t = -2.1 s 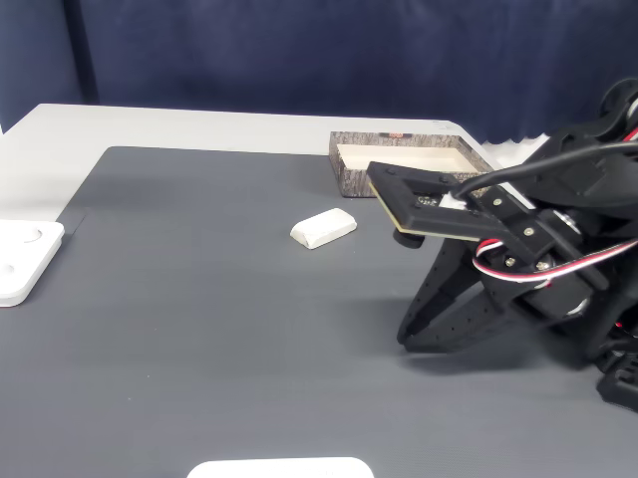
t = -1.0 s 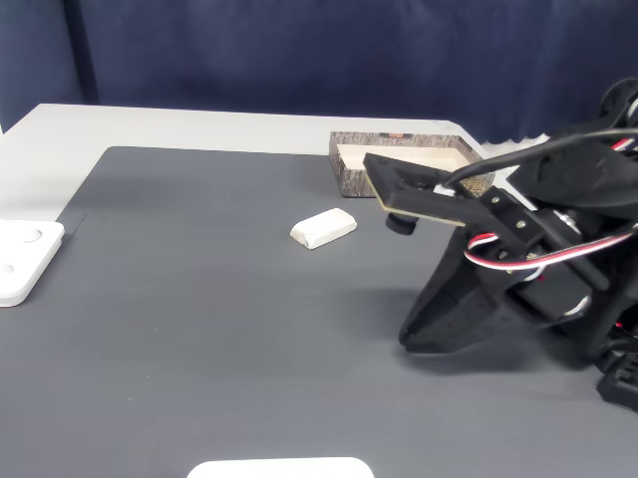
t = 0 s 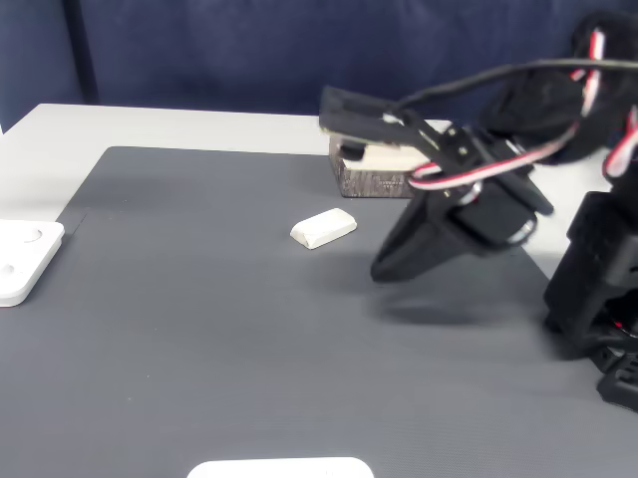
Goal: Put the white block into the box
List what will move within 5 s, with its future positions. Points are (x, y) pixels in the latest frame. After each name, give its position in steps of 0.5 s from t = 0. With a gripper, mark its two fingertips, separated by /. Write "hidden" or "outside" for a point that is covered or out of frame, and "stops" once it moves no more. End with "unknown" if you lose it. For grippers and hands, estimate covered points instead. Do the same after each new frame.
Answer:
gripper: (412, 308)/(412, 308) (368, 243)/(367, 242) (361, 241)/(361, 241) (348, 224)/(348, 224) (346, 225)/(345, 224) (342, 221)/(342, 221) (331, 211)/(331, 211) (331, 221)/(331, 221) (335, 220)/(336, 213) (336, 222)/(341, 208) (329, 221)/(340, 199)

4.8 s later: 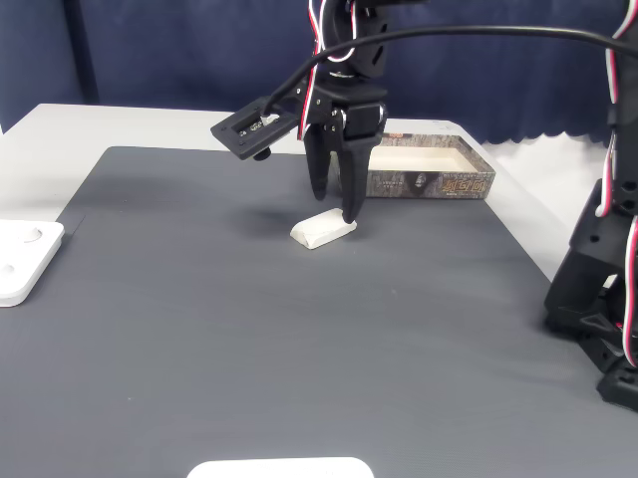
white block: (323, 228) (323, 228) (323, 228) (323, 228) (323, 228) (322, 227) (319, 226) (328, 207) (347, 165) (372, 145) (400, 134)
gripper: (332, 222)/(339, 204) (328, 223)/(346, 197) (311, 228)/(332, 202) (306, 232)/(327, 207) (302, 235)/(323, 210) (303, 238)/(317, 217) (318, 246)/(324, 236) (323, 230)/(328, 220) (345, 181)/(351, 172) (363, 153)/(366, 144) (393, 143)/(395, 135)

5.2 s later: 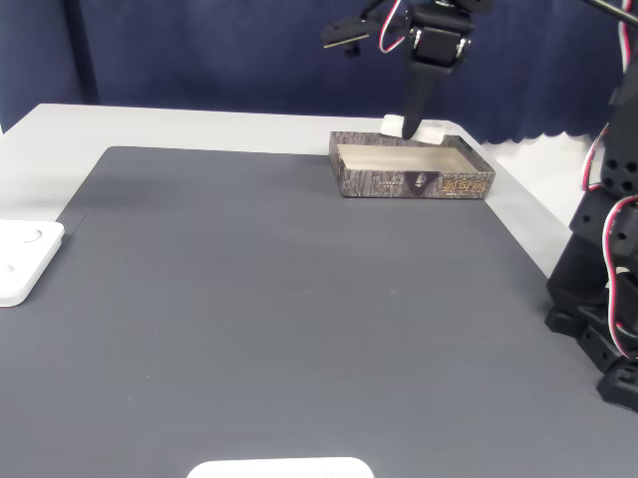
white block: (413, 129) (429, 136) (418, 147) (410, 162) (403, 164) (401, 166) stops
gripper: (403, 142)/(408, 136) (411, 143)/(423, 141) (401, 154)/(414, 152) (392, 169)/(404, 167) (386, 174)/(399, 172) (383, 173)/(400, 170) (375, 170)/(410, 162) (375, 119)/(415, 111) (387, 99)/(420, 87) (409, 133)/(402, 103) (457, 219)/(426, 200)

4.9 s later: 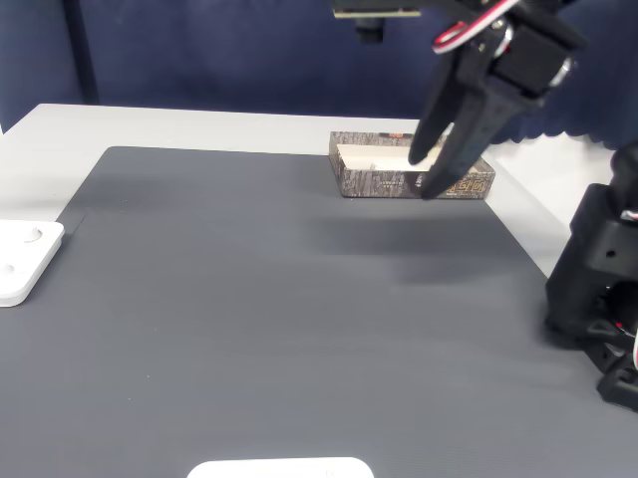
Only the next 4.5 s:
gripper: (446, 201)/(411, 174) (499, 279)/(498, 279) (490, 332)/(489, 332) (475, 354)/(475, 354) (447, 372)/(447, 371) (454, 375)/(454, 375) (471, 380)/(470, 380) stops

